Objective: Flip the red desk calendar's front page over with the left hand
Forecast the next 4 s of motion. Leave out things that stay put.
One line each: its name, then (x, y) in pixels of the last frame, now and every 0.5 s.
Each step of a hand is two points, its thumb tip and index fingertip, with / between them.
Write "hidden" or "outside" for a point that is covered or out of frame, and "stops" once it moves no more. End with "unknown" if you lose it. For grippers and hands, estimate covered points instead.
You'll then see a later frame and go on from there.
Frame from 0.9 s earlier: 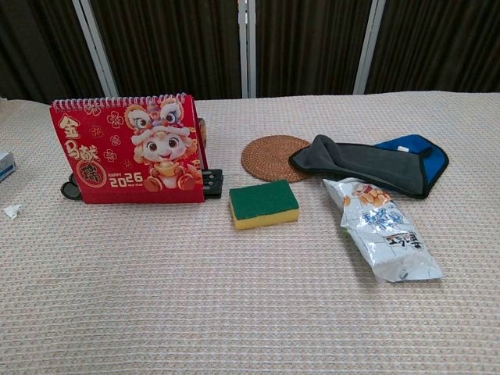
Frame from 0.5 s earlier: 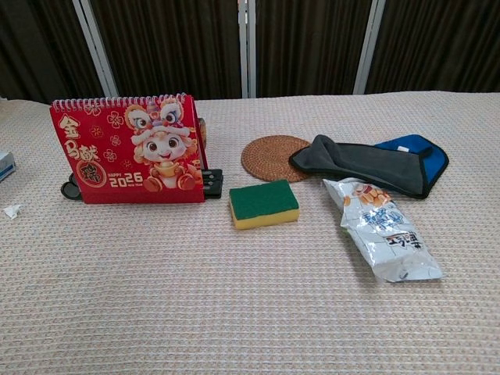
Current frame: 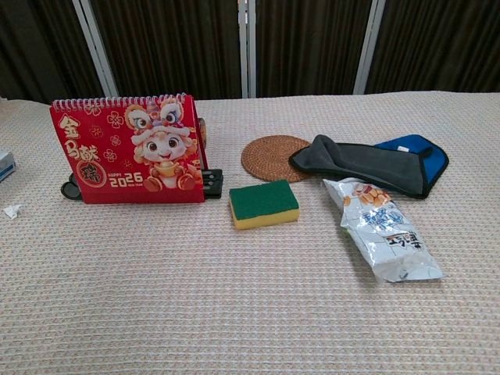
red desk calendar: (130, 149) (130, 149) (130, 149) (130, 149) (136, 147) (140, 141) (140, 129) (138, 148) (138, 148)
left robot hand: outside outside (0, 239)/(43, 184) (17, 240)/(74, 180) (43, 226)/(108, 171) (58, 183)/(122, 136) (43, 78)/(86, 52) (69, 130)/(84, 58) (46, 135)/(63, 52)

